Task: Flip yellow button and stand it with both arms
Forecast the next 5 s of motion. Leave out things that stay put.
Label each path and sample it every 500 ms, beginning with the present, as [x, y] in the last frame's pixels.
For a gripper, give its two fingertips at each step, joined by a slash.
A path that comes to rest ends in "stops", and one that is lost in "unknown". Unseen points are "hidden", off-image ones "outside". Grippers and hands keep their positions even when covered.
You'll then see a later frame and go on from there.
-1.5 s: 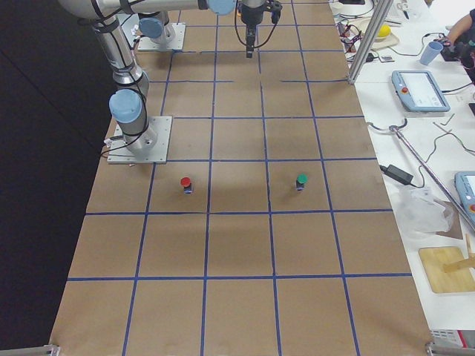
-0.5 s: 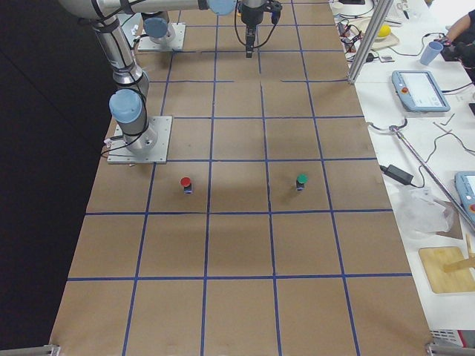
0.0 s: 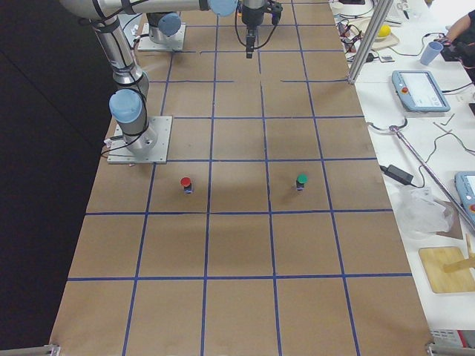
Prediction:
robot's left gripper: outside outside outside outside/[239, 4] outside/[239, 5] [246, 3]/[240, 9] [245, 5]/[241, 9] [245, 5]/[243, 7] [256, 8]/[255, 9] [263, 19]/[263, 17] [264, 9]/[266, 2]
robot's right gripper: [250, 43]/[249, 58] [254, 46]/[252, 60] [257, 49]/[255, 63] [257, 51]/[256, 65] [260, 52]/[259, 66] [262, 52]/[261, 66] [265, 50]/[263, 65] [261, 46]/[260, 60] [259, 42]/[257, 57] stops

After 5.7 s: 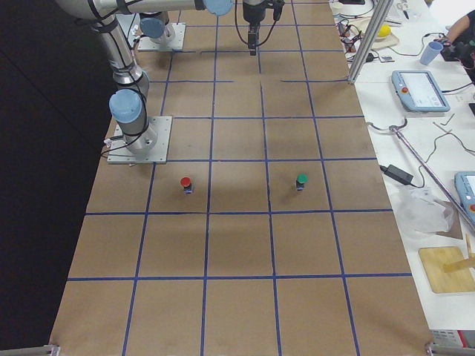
robot's right gripper: [256, 40]/[253, 55] [259, 43]/[257, 59] [257, 29]/[248, 50] [263, 2]/[249, 24] outside/[254, 16] outside/[249, 16] outside/[245, 14] outside/[247, 11] outside/[249, 7] outside/[249, 6] [250, 6]/[246, 15]

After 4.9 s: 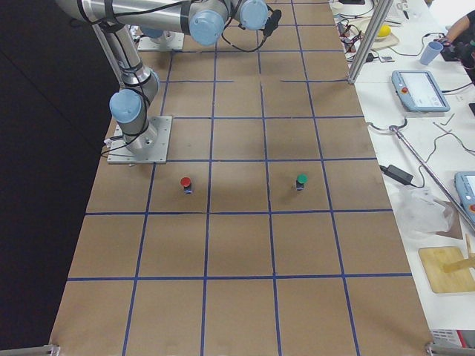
yellow push button: hidden hidden hidden hidden [236, 107] [237, 129] [237, 145] [236, 162] [237, 178] [236, 181] [235, 183]
robot's left gripper: [256, 4]/outside [260, 11]/outside [260, 19]/[267, 15] [255, 15]/[259, 20] outside/[252, 5] outside outside stops
robot's right gripper: [252, 3]/[248, 12] [238, 30]/[236, 39] [230, 56]/[234, 64] [230, 79]/[238, 83] [234, 104]/[244, 105] [236, 129]/[245, 128] [235, 152]/[244, 148] [236, 168]/[243, 162] [235, 175]/[241, 169] stops

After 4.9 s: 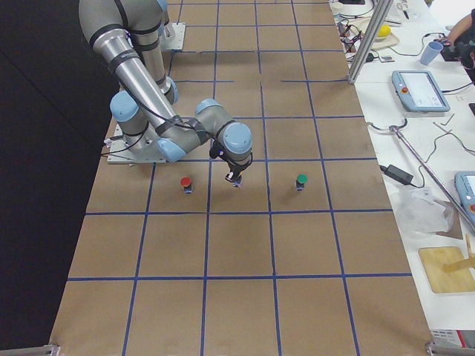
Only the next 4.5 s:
robot's right gripper: [235, 176]/[240, 169] [236, 177]/[240, 169] [236, 179]/[241, 170] [233, 183]/[245, 165] [245, 174]/[261, 158] [257, 121]/[279, 112] [257, 75]/[281, 77] [257, 49]/[273, 61] [256, 36]/[262, 51] [253, 37]/[257, 51]

